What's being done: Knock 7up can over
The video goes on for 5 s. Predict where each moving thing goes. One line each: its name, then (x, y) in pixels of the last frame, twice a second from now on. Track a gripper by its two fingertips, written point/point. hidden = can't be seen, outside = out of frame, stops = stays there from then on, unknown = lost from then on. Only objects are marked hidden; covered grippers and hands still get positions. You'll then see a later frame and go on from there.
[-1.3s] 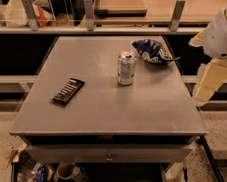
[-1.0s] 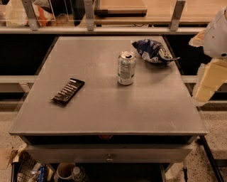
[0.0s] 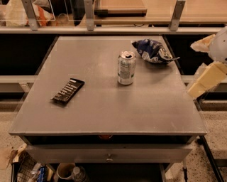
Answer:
robot gripper with yellow fingers: (188, 96)/(191, 47) (180, 97)/(189, 52) (171, 98)/(186, 57) (167, 97)/(182, 55) (159, 93)/(173, 53) (148, 90)/(163, 52) (137, 86)/(153, 50) (129, 83)/(144, 49) (122, 84)/(137, 51) (117, 85)/(132, 55) (114, 81)/(125, 59)

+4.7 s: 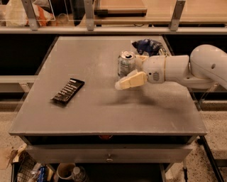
silver 7up can: (127, 68) (123, 69) (120, 65) (121, 51) (124, 47) (129, 48) (134, 49) (138, 63) (139, 79) (139, 88) (139, 93)
robot gripper with yellow fingers: (116, 86)/(131, 57) (112, 79)/(123, 60) (110, 70)/(118, 56) (112, 59)/(119, 39) (119, 57)/(120, 35) (127, 61)/(122, 38) (135, 64)/(123, 41) (141, 77)/(125, 57) (143, 91)/(126, 73) (146, 98)/(127, 81) (146, 103)/(126, 86)

